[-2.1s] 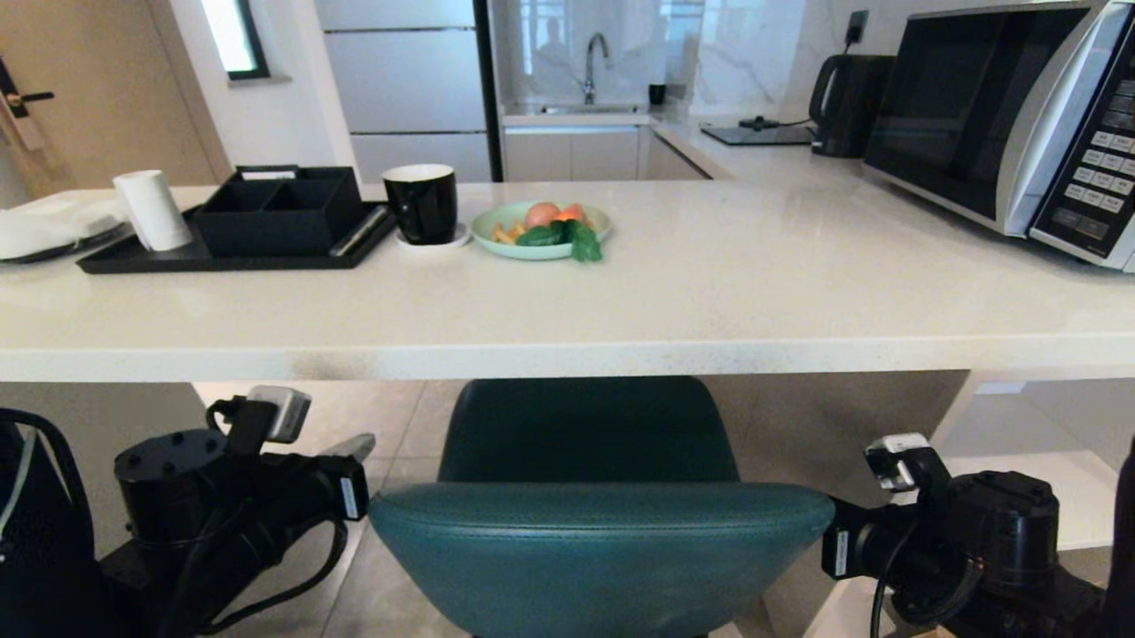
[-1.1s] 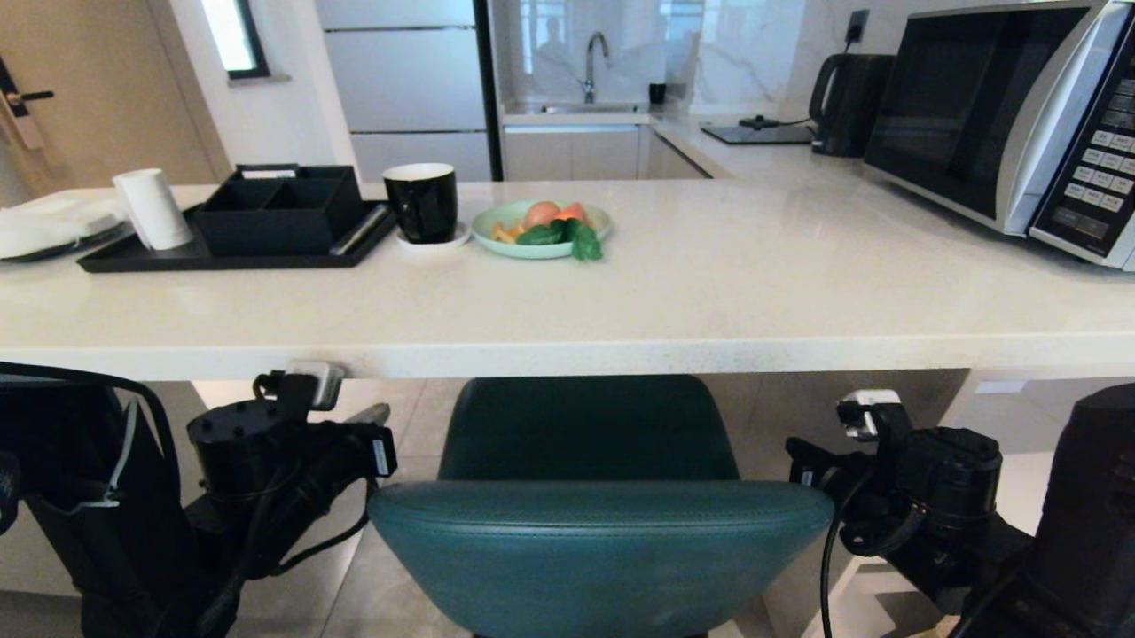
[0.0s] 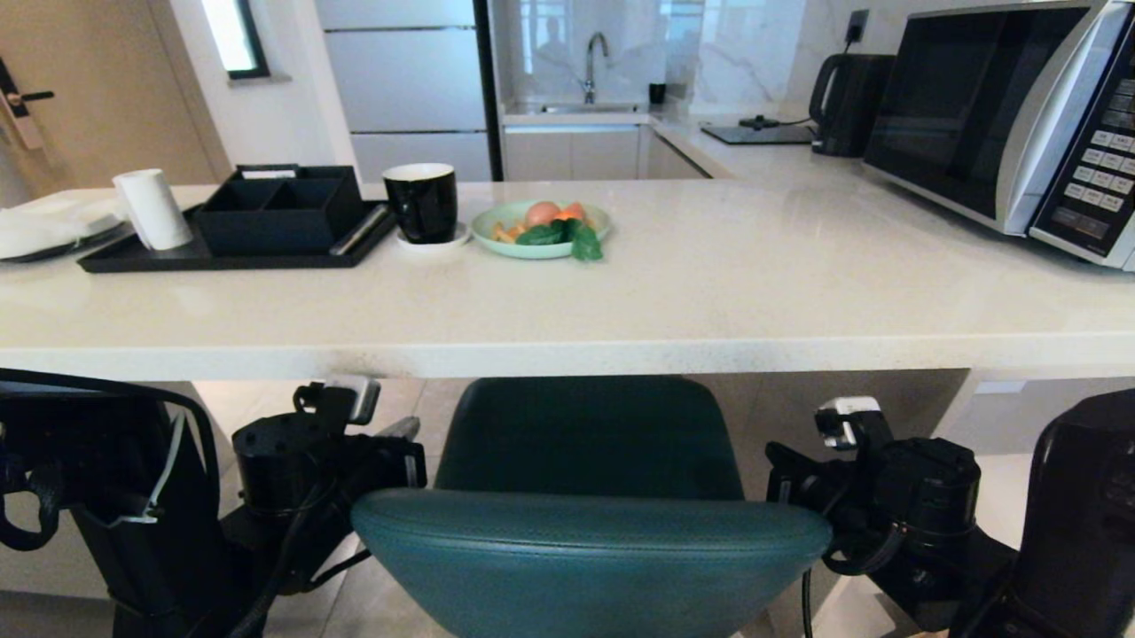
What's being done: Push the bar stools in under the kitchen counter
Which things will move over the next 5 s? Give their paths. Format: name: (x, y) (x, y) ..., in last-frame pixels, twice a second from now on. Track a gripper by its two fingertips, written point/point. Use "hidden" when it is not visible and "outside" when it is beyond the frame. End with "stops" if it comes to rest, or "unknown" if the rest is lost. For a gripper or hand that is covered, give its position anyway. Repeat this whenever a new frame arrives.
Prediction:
grey leather bar stool: hidden hidden hidden (68, 606) (80, 594) (80, 594) (94, 576) (99, 569) stops
robot's left gripper: (419, 415)/(422, 416) (422, 422)/(424, 422) (422, 427)/(424, 427) (425, 426)/(427, 426) (427, 427)/(429, 428) (433, 435)/(436, 435) (434, 439)/(437, 440) (433, 436)/(435, 436) (435, 420)/(437, 421) (448, 399)/(451, 399) (445, 427)/(447, 427)

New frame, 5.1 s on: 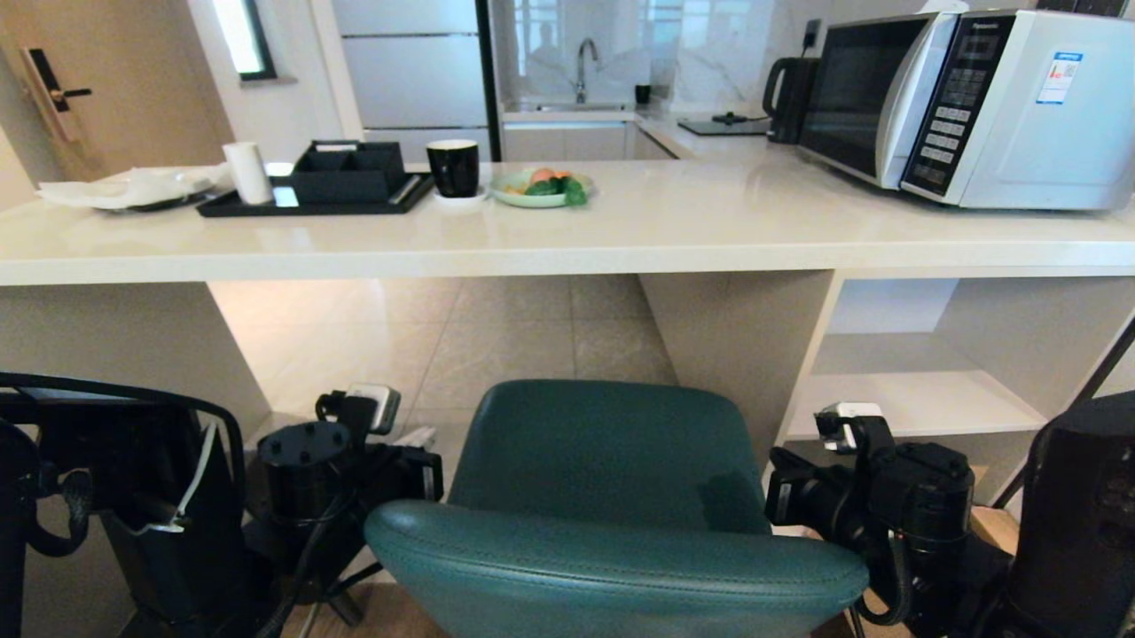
grey leather bar stool: (101, 567) (101, 567) (101, 567) (101, 567) (110, 557) (136, 527) stops
robot's left gripper: (444, 431)/(446, 431) (444, 465)/(446, 466) (441, 461)/(443, 462) (445, 462)/(447, 463) (442, 470)/(444, 471) (444, 466)/(446, 467) (445, 448)/(447, 449) (445, 439)/(448, 439) (456, 426)/(458, 426) (474, 442)/(476, 442) (463, 436)/(465, 437)
robot's right gripper: (769, 446)/(771, 446) (756, 448)/(758, 448) (750, 460)/(751, 460) (754, 470)/(755, 470) (748, 476)/(750, 475) (747, 479)/(749, 479) (748, 477)/(749, 476) (751, 471)/(753, 470) (751, 458)/(753, 458) (756, 449)/(758, 449) (742, 471)/(744, 471)

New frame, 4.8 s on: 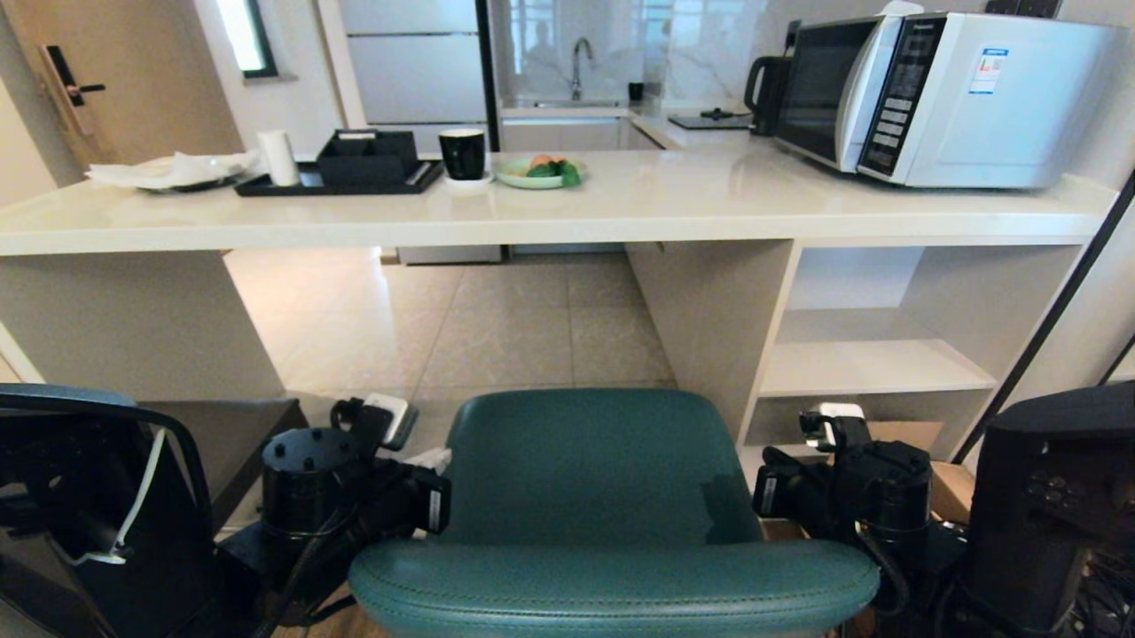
teal leather bar stool: (608, 535) (600, 534) (596, 537) (591, 538) (592, 533) (582, 535) stops
robot's left gripper: (468, 446)/(470, 447) (463, 427)/(466, 428) (460, 449)/(462, 450) (456, 465)/(459, 466) (449, 420)/(452, 420) (439, 418)/(441, 419) (359, 383)/(362, 383) (282, 362)/(285, 362) (124, 317)/(128, 317) outside outside
robot's right gripper: (750, 454)/(751, 454) (736, 490)/(737, 490) (735, 475)/(737, 475) (734, 470)/(735, 470) (745, 460)/(746, 460) (748, 443)/(750, 443) (798, 413)/(800, 413) (888, 364)/(890, 364) (1096, 294)/(1098, 294) outside outside

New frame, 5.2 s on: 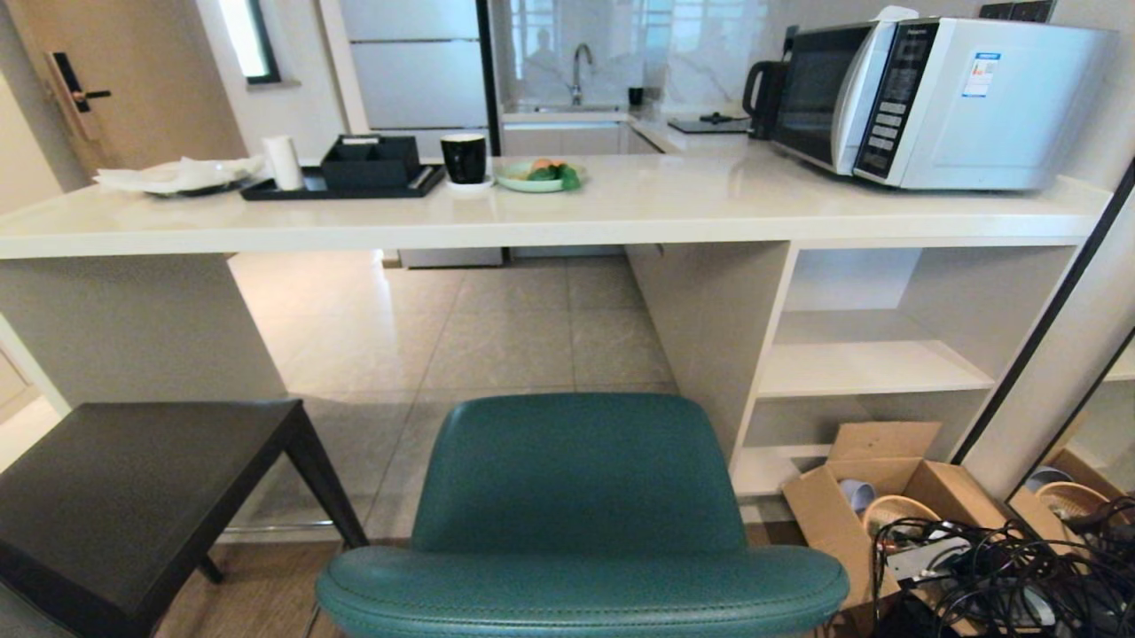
teal leather bar stool: (580, 535) (580, 535) (580, 535) (579, 525) (577, 513) (604, 506) (665, 506) (729, 504) (805, 502) (834, 499) (816, 481)
grey leather bar stool: (138, 523) (138, 523) (138, 523) (142, 518) (147, 512) (159, 509) (181, 509) (205, 509) (247, 507) (270, 503) (289, 490)

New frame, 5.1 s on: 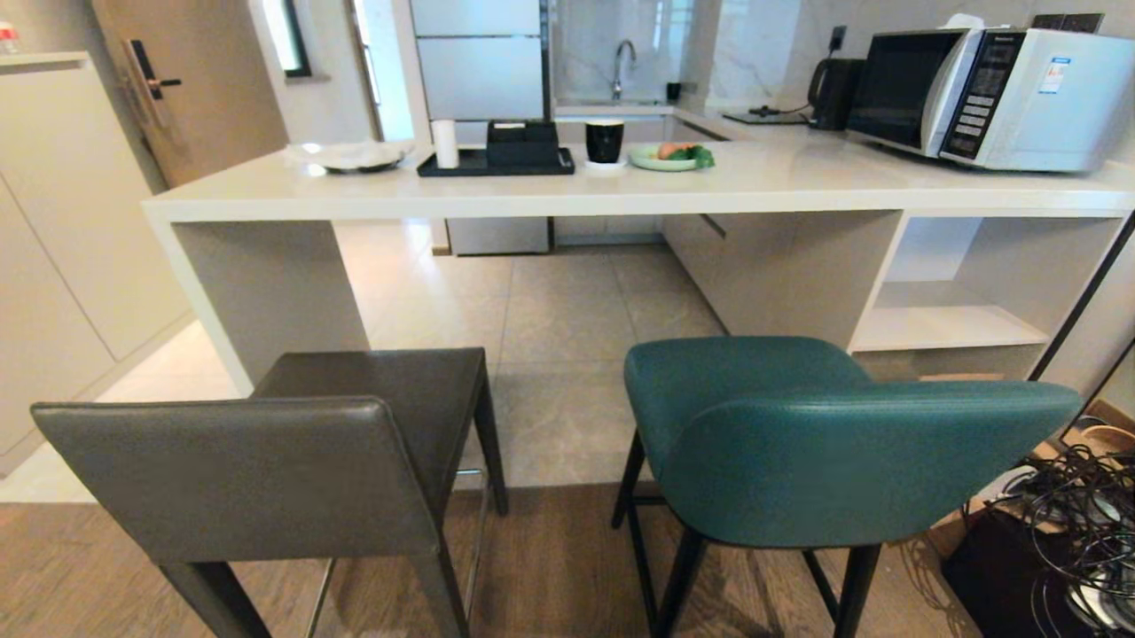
teal leather bar stool: (809, 475) (853, 472) (901, 471) (945, 470) (977, 470) (981, 468) (981, 468) (981, 464) (982, 459) (983, 454) (990, 438)
grey leather bar stool: (294, 486) (318, 494) (376, 495) (455, 492) (537, 491) (544, 489) (544, 489) (544, 486) (543, 482) (543, 477) (542, 458)
robot's left gripper: outside outside outside outside outside outside outside (39, 531)/(43, 531) (147, 508)/(150, 508) (166, 506)/(170, 506) (169, 500)/(172, 500)
robot's right gripper: outside outside outside outside outside outside outside outside (1121, 495)/(1123, 495) (1106, 501)/(1108, 501) (1103, 505)/(1105, 505)

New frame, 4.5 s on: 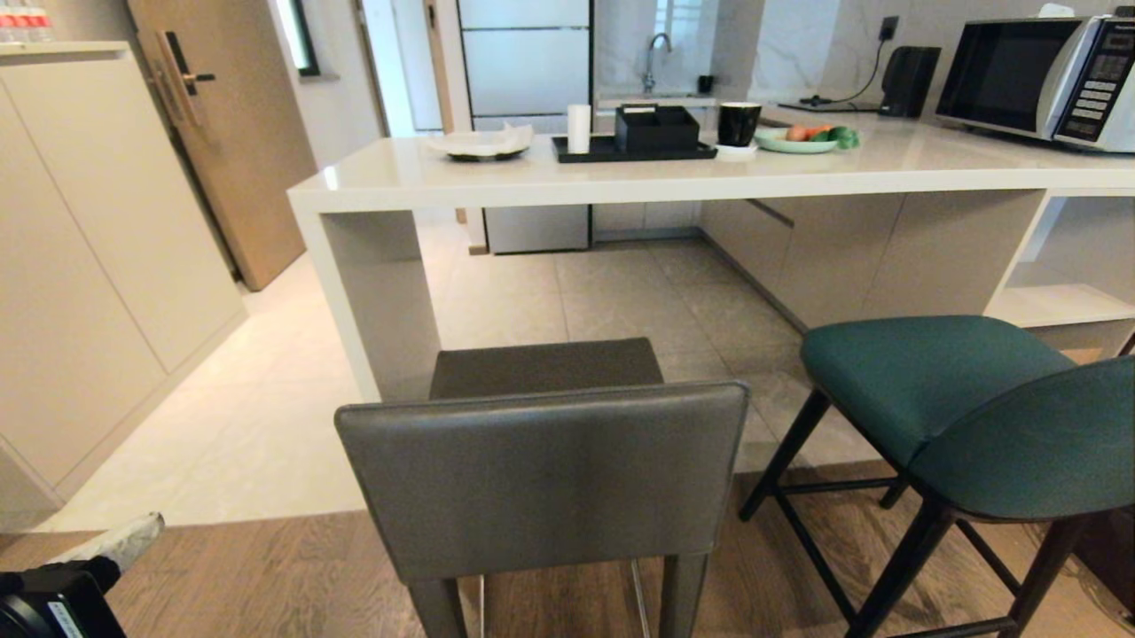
teal leather bar stool: (982, 455) (989, 439) (993, 429) stops
grey leather bar stool: (543, 478) (542, 460) (541, 448) (541, 448) (541, 448) (541, 448) (541, 448) (541, 448) (548, 442) (556, 433) (557, 427)
robot's left gripper: (166, 504)/(169, 504) (167, 501)/(171, 501) (210, 490)/(213, 490) (282, 426)/(284, 426) (315, 448)/(318, 448) (331, 431)/(334, 431) (354, 424)/(356, 424) (380, 428)/(382, 429) (408, 433)/(410, 433) (431, 436)/(433, 436) (436, 426)/(438, 427)
robot's right gripper: (1107, 501)/(1109, 500) (1103, 505)/(1105, 505) (1037, 516)/(1038, 515) (900, 397)/(902, 397) (817, 364)/(819, 364) (783, 378)/(785, 377) (762, 373)/(764, 372) (744, 365)/(745, 365) (725, 350)/(727, 350) (712, 341)/(713, 341) (714, 347)/(715, 346)

